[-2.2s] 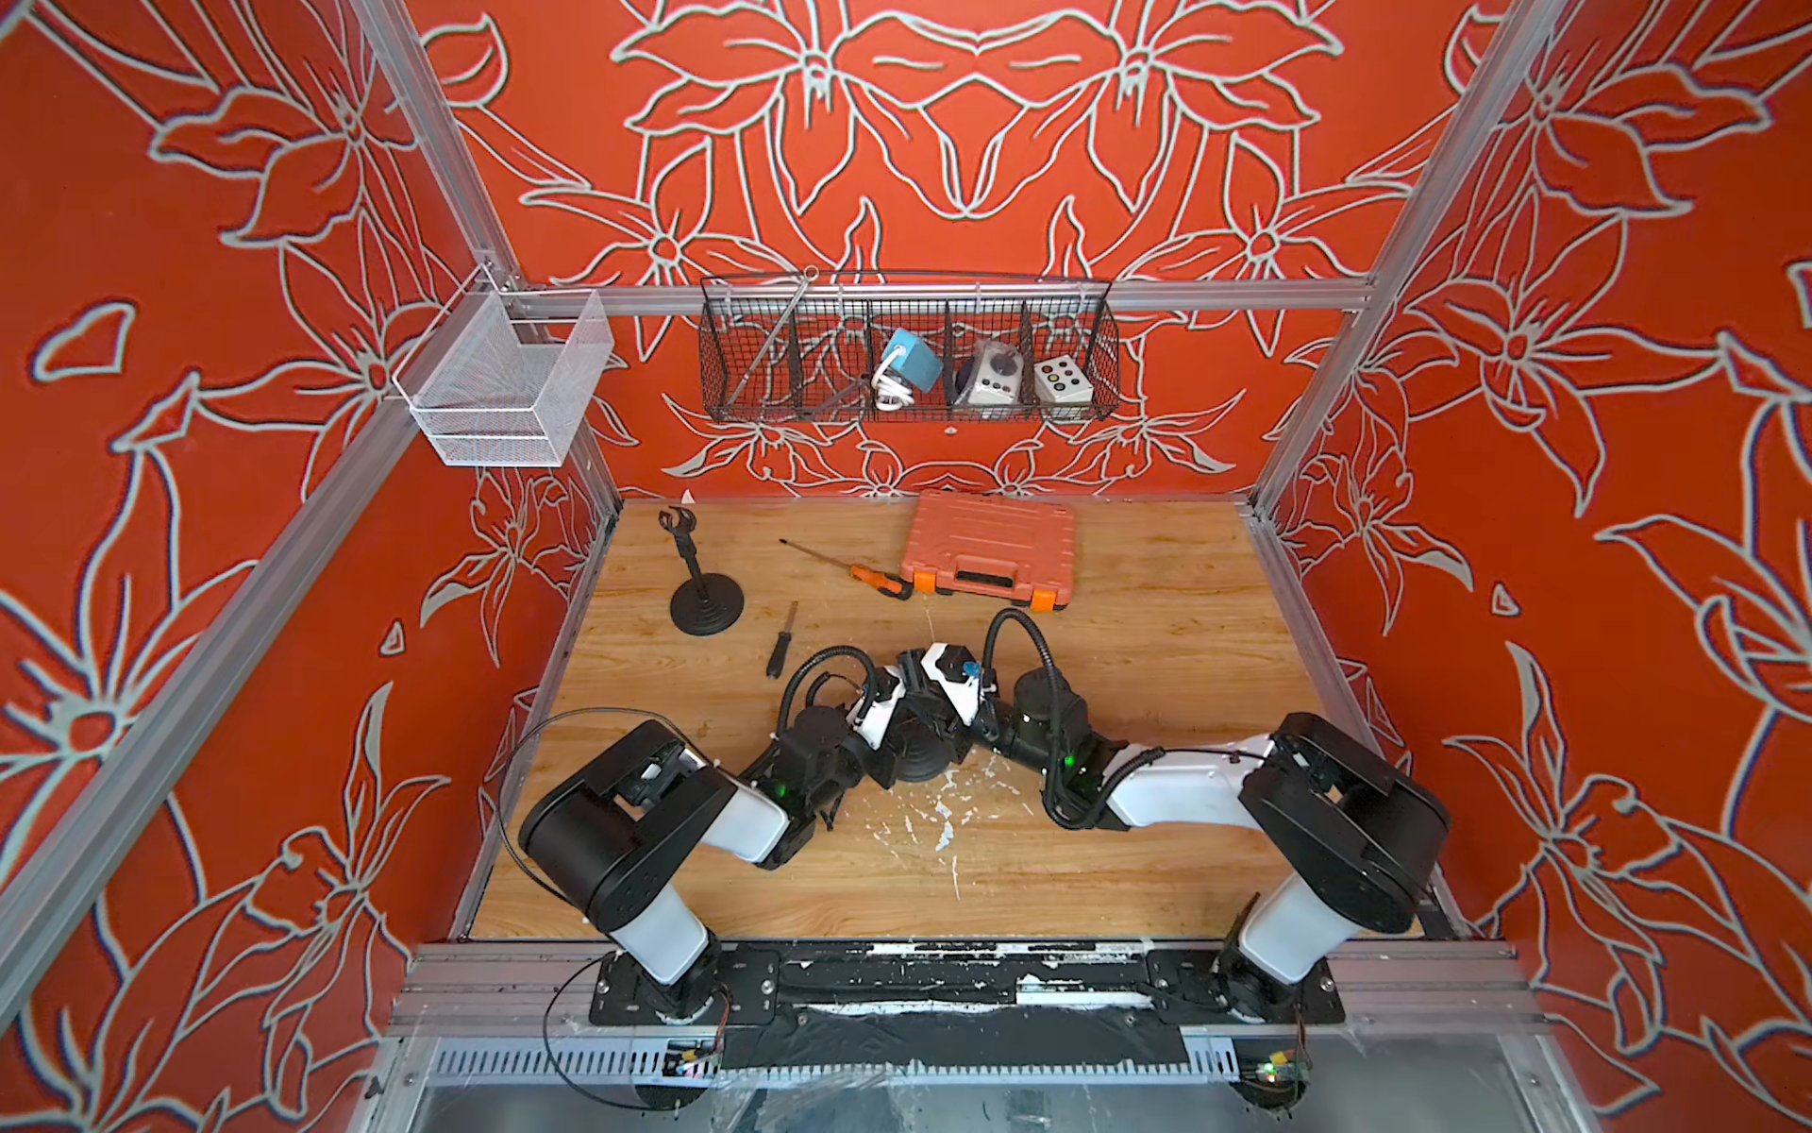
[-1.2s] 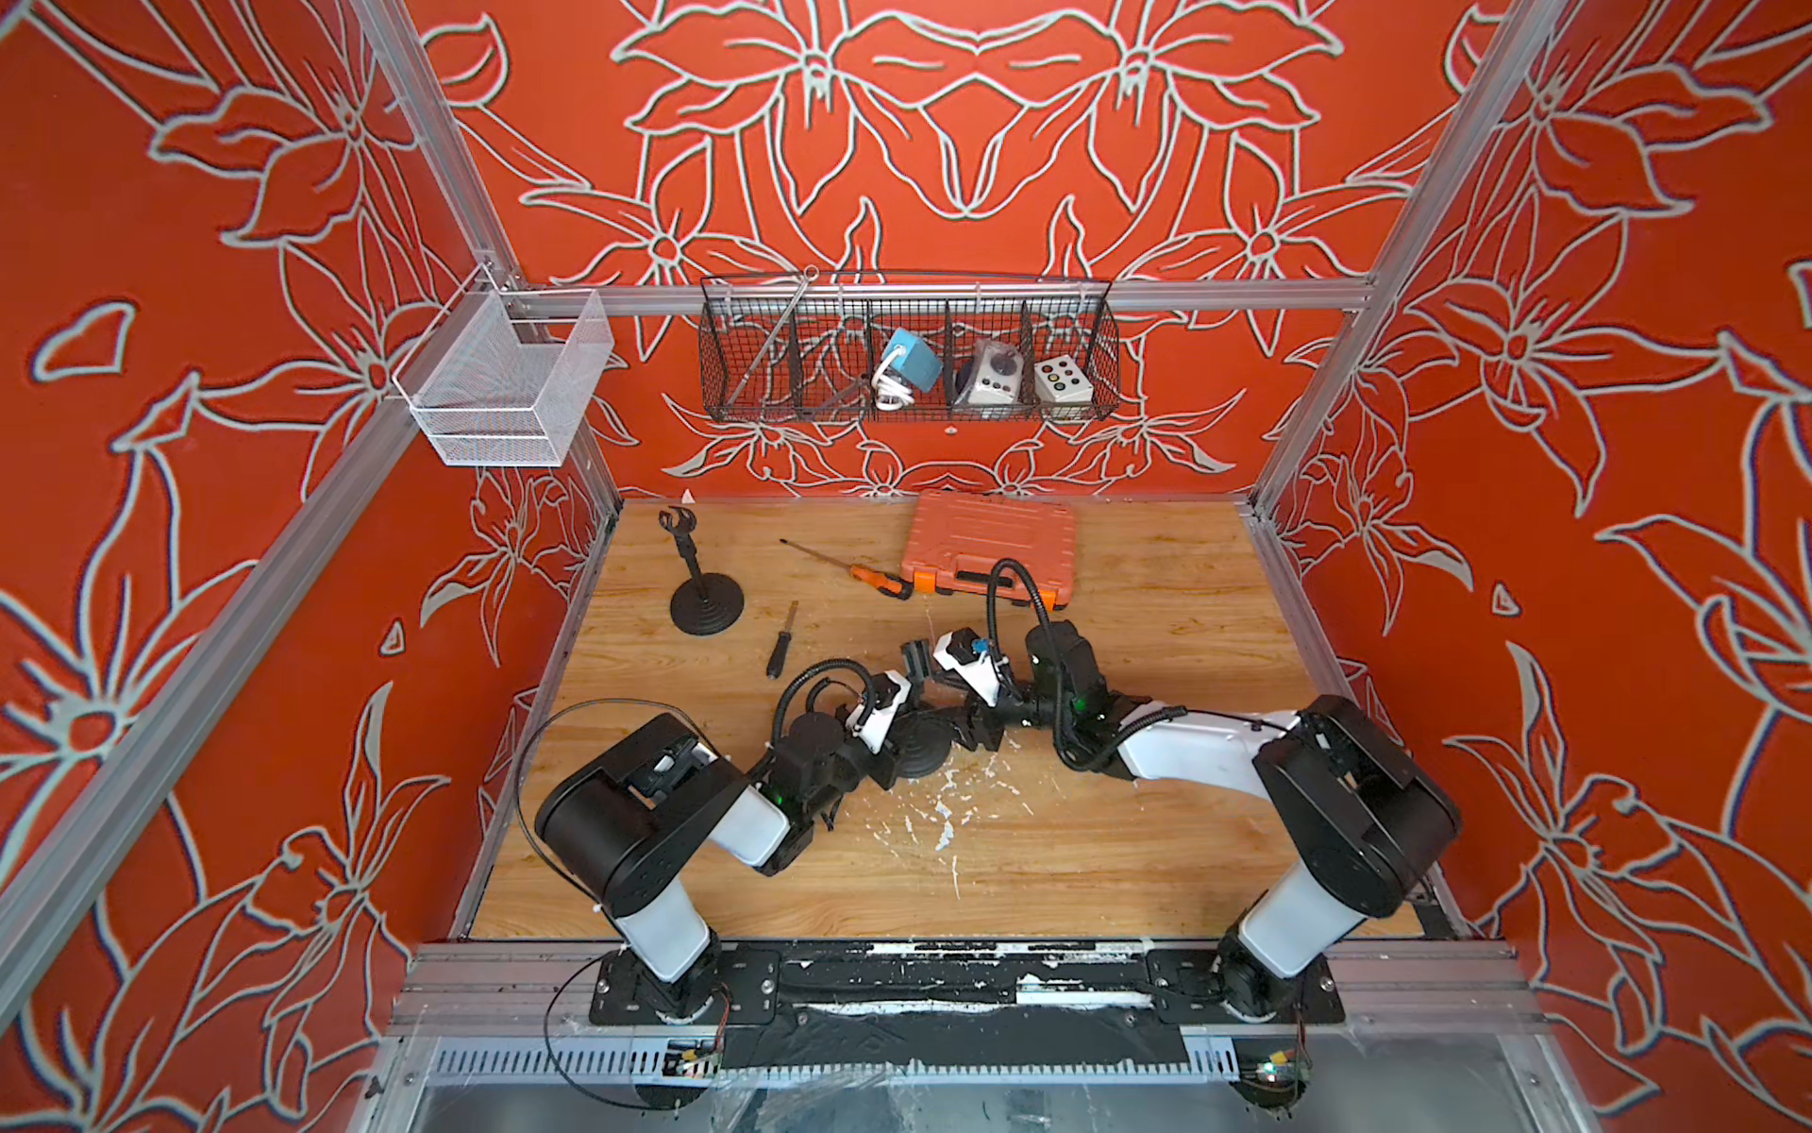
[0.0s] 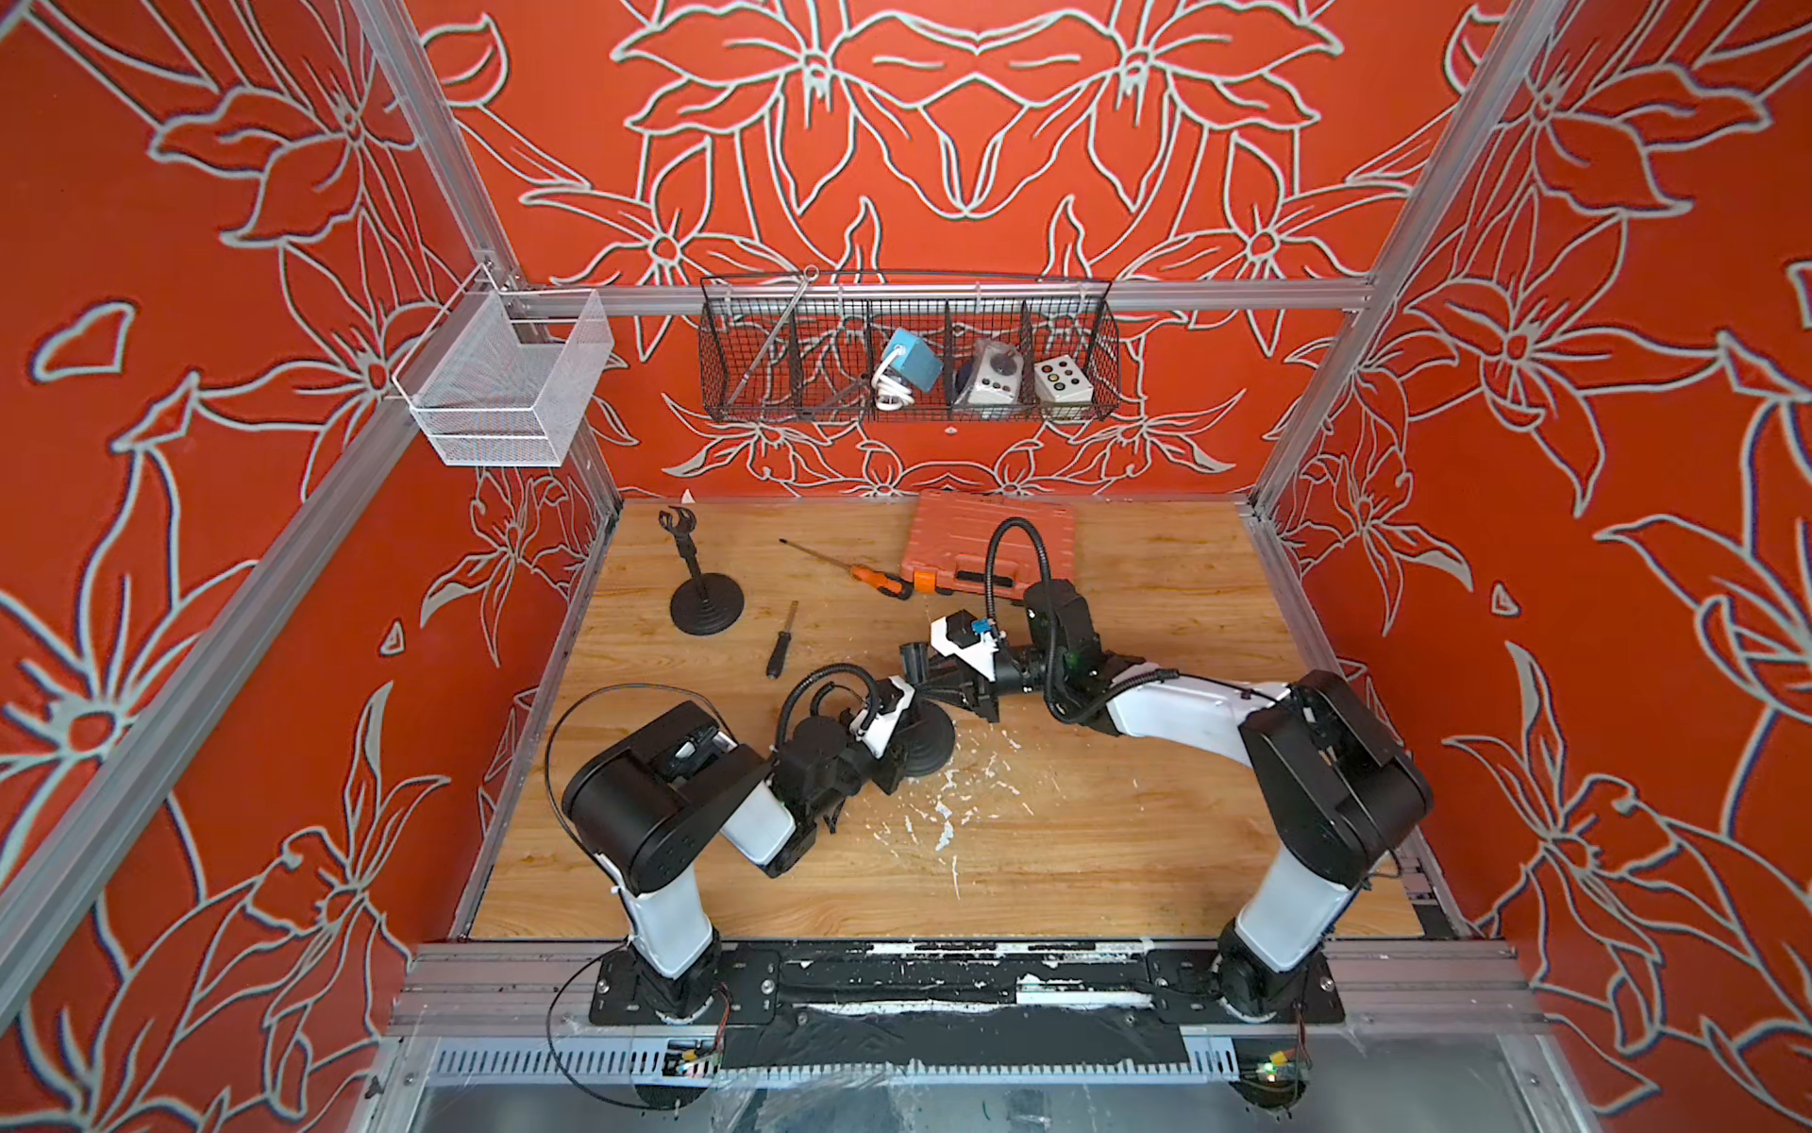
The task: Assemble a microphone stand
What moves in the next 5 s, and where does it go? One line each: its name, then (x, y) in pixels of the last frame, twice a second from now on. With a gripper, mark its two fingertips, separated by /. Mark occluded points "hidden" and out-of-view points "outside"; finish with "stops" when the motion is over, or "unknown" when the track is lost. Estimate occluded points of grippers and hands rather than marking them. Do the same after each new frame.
robot's left gripper: (913, 708)/(929, 723) (909, 701)/(925, 714) (918, 691)/(931, 703) (919, 697)/(925, 702) (911, 708)/(916, 713) (911, 710)/(916, 715) (913, 712)/(919, 717) (910, 716)/(921, 726) (902, 705)/(915, 715) (896, 707)/(911, 719) (873, 708)/(897, 726)

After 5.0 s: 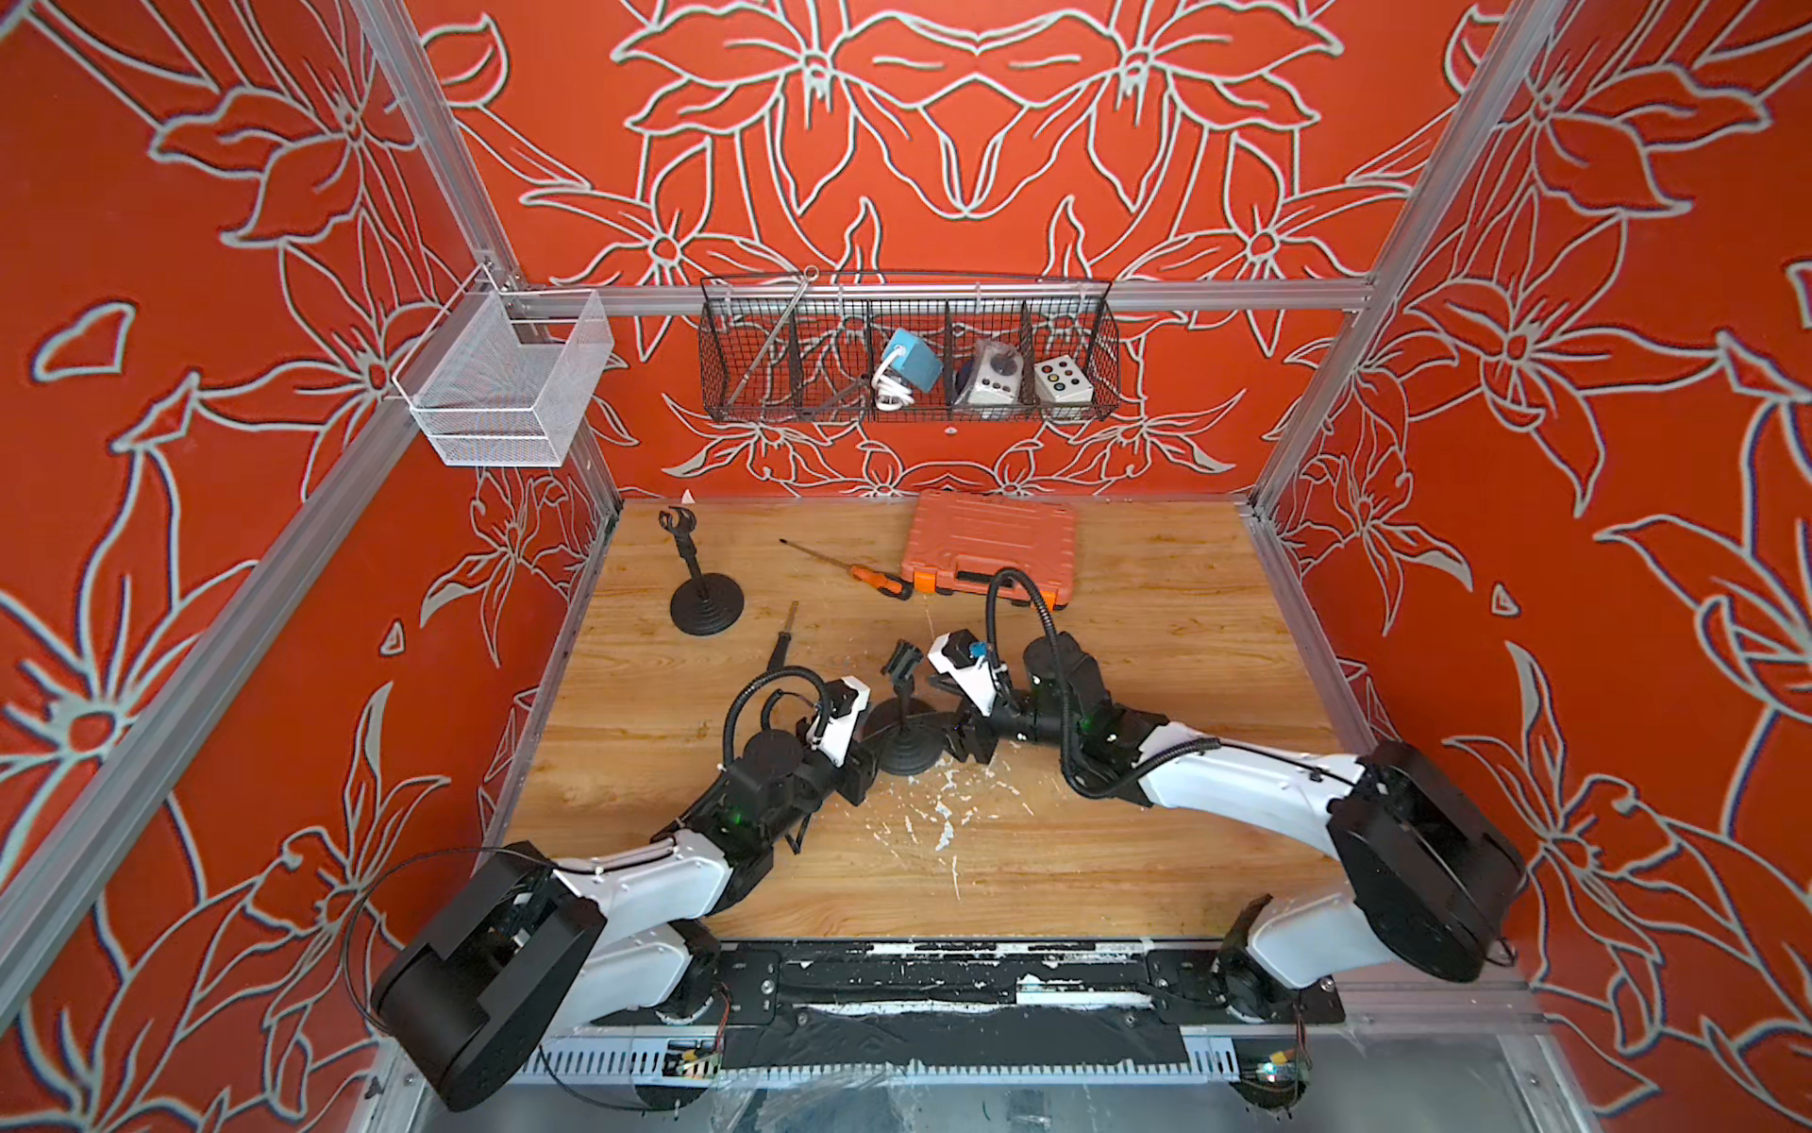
robot's left gripper: (873, 708)/(897, 726) (885, 713)/(910, 735) (880, 693)/(905, 713) (891, 688)/(914, 706) (897, 687)/(917, 704) (876, 683)/(899, 700) (876, 693)/(898, 710) (887, 687)/(909, 704) (901, 688)/(916, 701) stops
robot's right gripper: (909, 719)/(929, 681) (944, 728)/(964, 693) (942, 716)/(962, 687) (933, 712)/(955, 682) (911, 696)/(934, 668) (889, 693)/(913, 664) (893, 680)/(903, 668) (887, 691)/(900, 679) (890, 689)/(904, 678) (892, 687)/(905, 676) (902, 713)/(925, 682)

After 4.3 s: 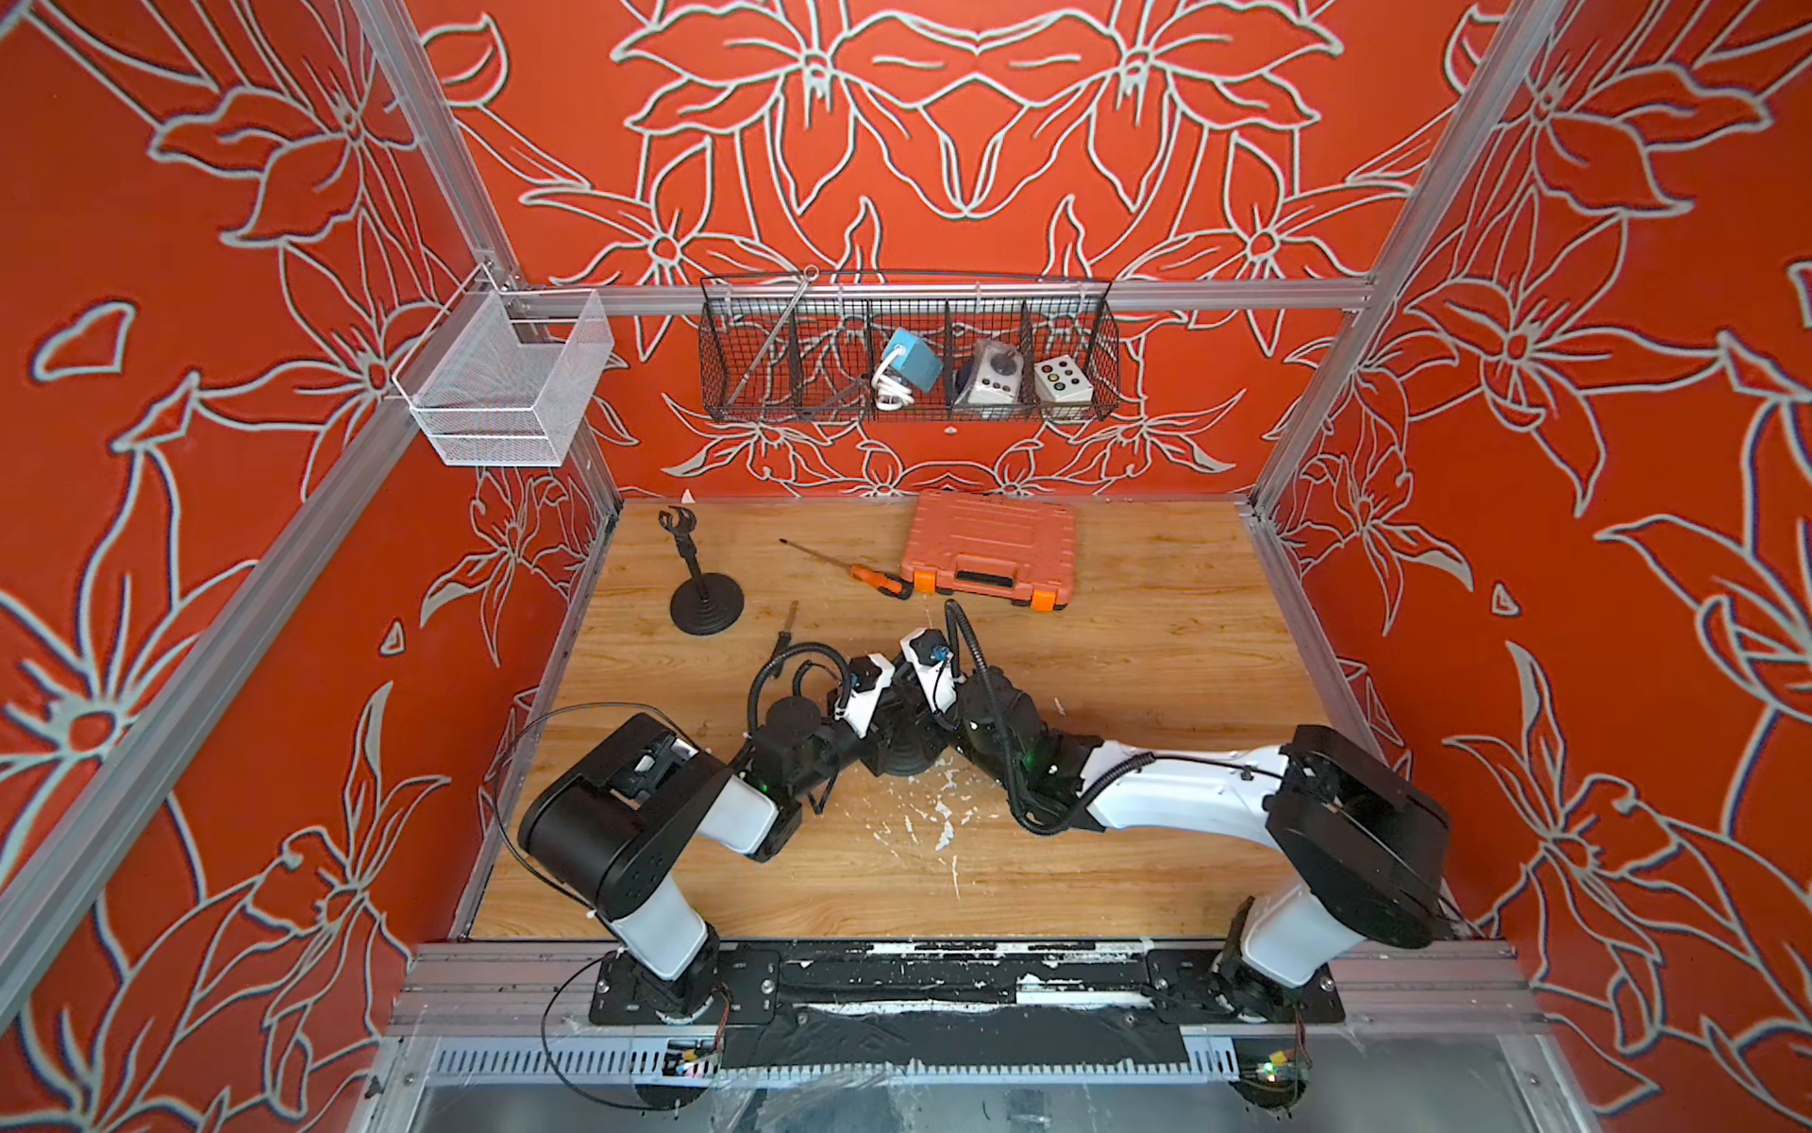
robot's right gripper: (892, 687)/(906, 676) (890, 701)/(912, 679) (933, 726)/(949, 685) (921, 695)/(916, 654) (911, 714)/(898, 676) (900, 697)/(896, 681) (902, 697)/(901, 680) (888, 688)/(897, 673) (887, 703)/(906, 670) (922, 730)/(927, 689) (905, 694)/(903, 653)

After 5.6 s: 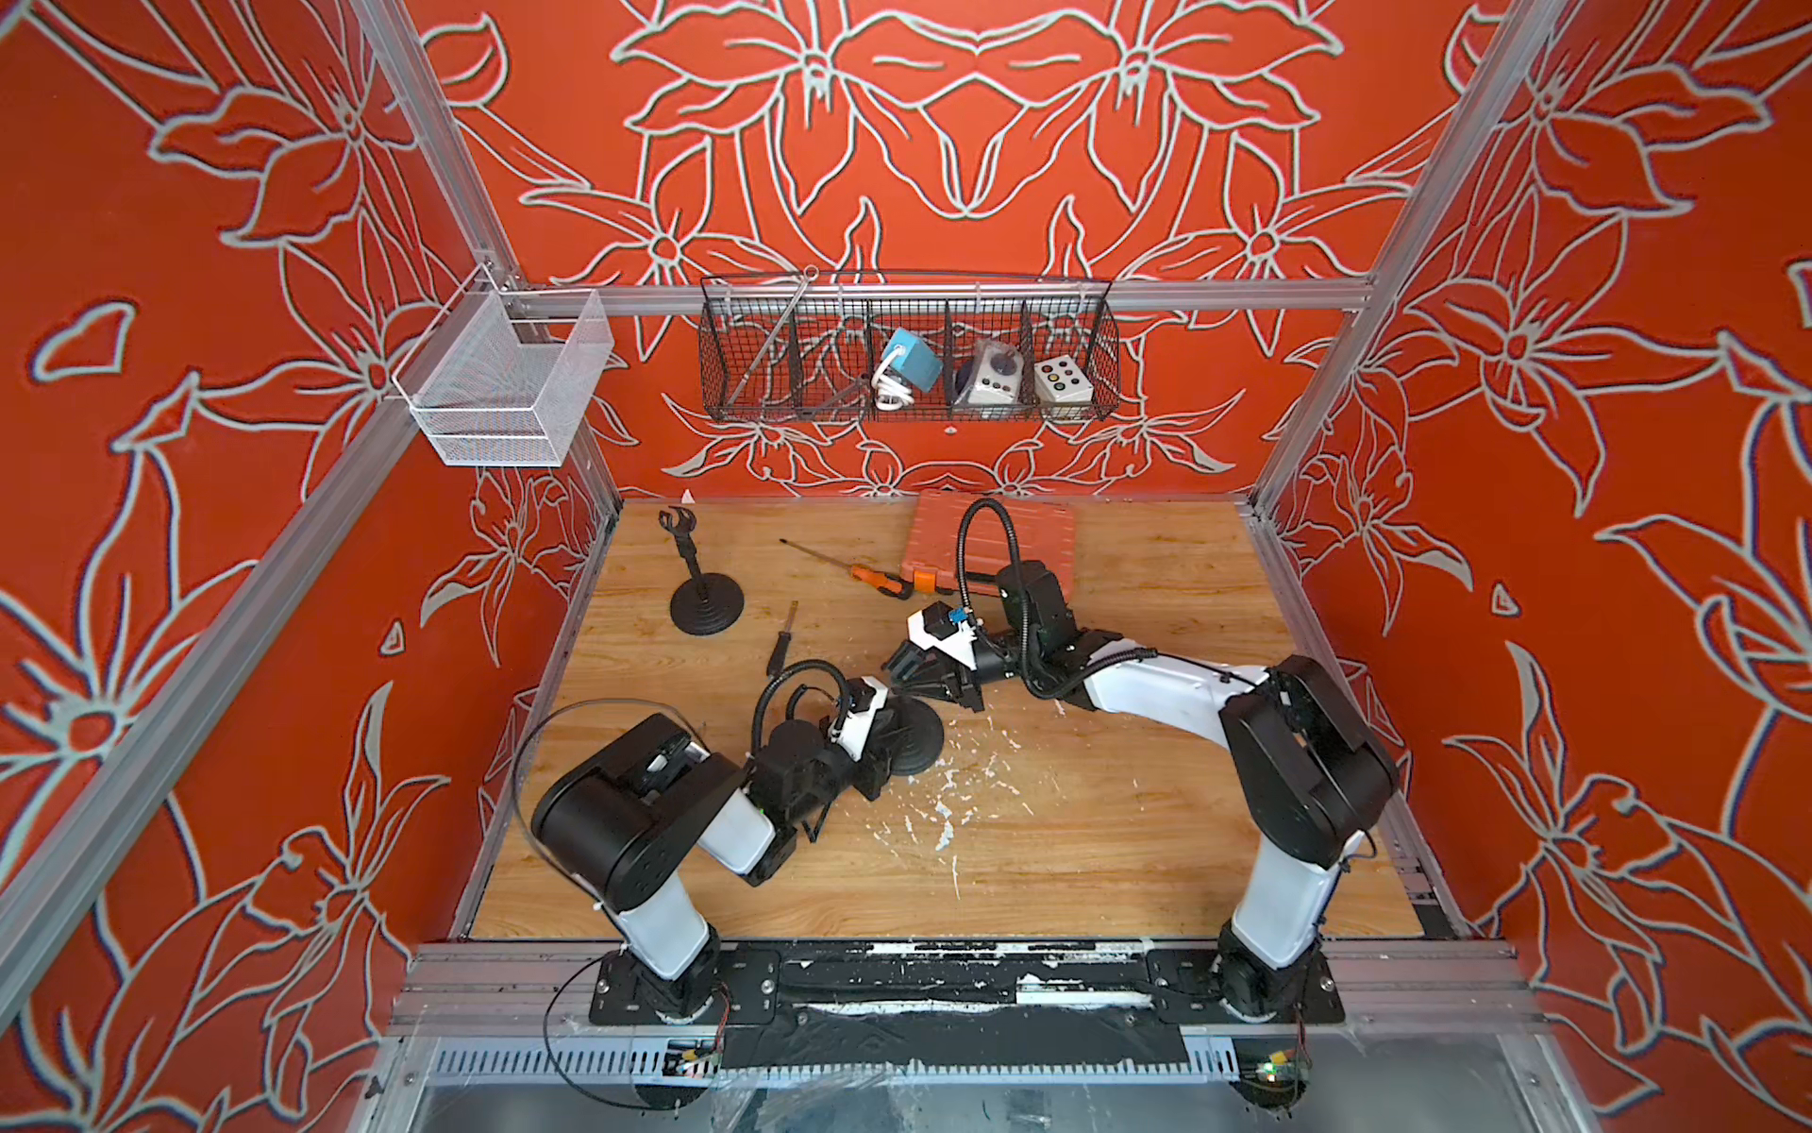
robot's left gripper: (895, 715)/(914, 731) (871, 694)/(897, 709) (882, 720)/(904, 735) (894, 711)/(907, 720) (887, 703)/(899, 711) (896, 687)/(908, 696) (904, 685)/(912, 691) (900, 688)/(906, 693) (900, 689)/(906, 694) (901, 694)/(912, 703) (898, 706)/(911, 717)
robot's right gripper: (894, 689)/(893, 674) (898, 685)/(900, 669) (885, 683)/(890, 668) (882, 679)/(892, 666) (883, 679)/(894, 666) (883, 678)/(894, 666) (884, 676)/(894, 665) (905, 728)/(926, 688) (926, 706)/(931, 665) (901, 693)/(906, 652) (892, 708)/(899, 686)

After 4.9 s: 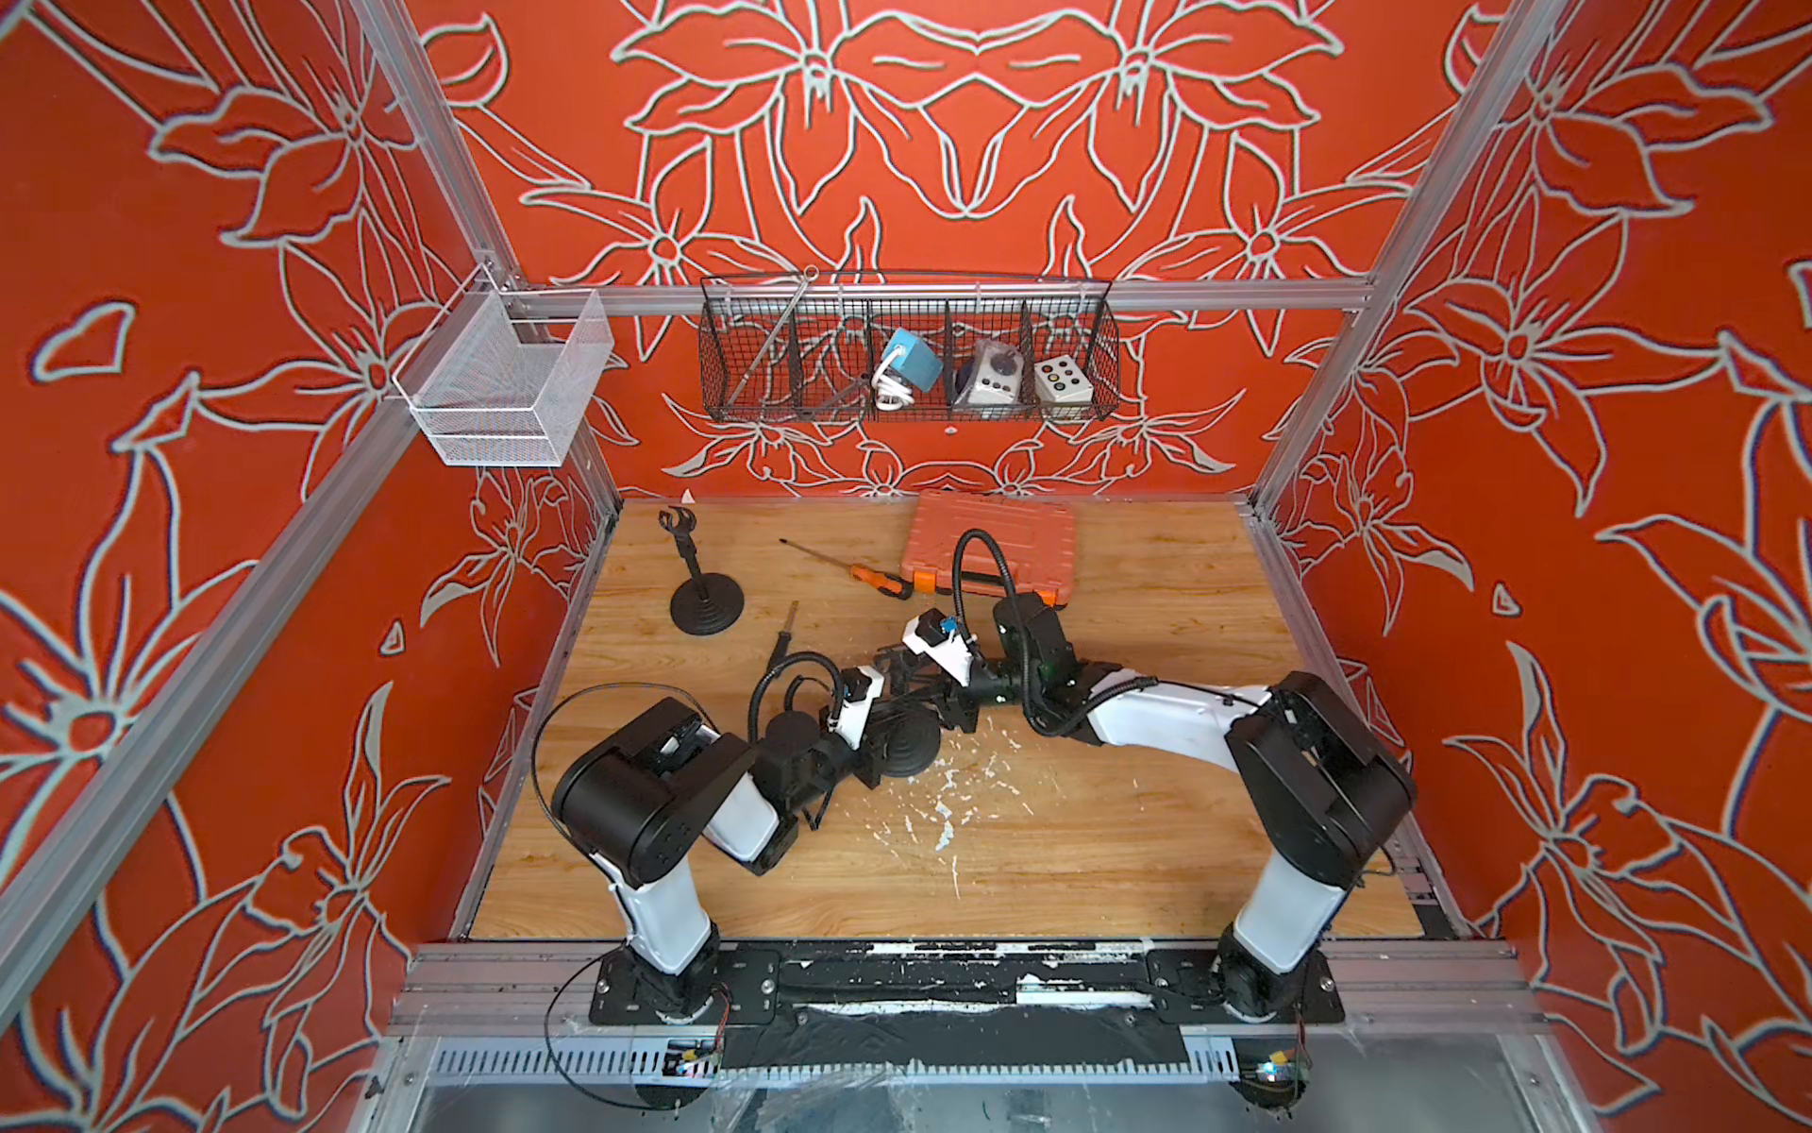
robot's left gripper: (898, 706)/(911, 717) (898, 707)/(912, 718) (896, 708)/(911, 720) (898, 703)/(912, 713) (907, 705)/(915, 712) (908, 706)/(915, 711) (897, 712)/(918, 729) (865, 709)/(893, 720) (796, 734)/(840, 736) (805, 754)/(847, 749) (815, 743)/(859, 734)
robot's right gripper: (893, 704)/(900, 678) (892, 697)/(909, 666) (887, 684)/(895, 672) (888, 687)/(899, 676) (888, 685)/(900, 675) (919, 707)/(942, 672) (929, 705)/(950, 668) (927, 729)/(953, 690) (925, 716)/(953, 680) (898, 694)/(928, 658) (896, 687)/(918, 663)

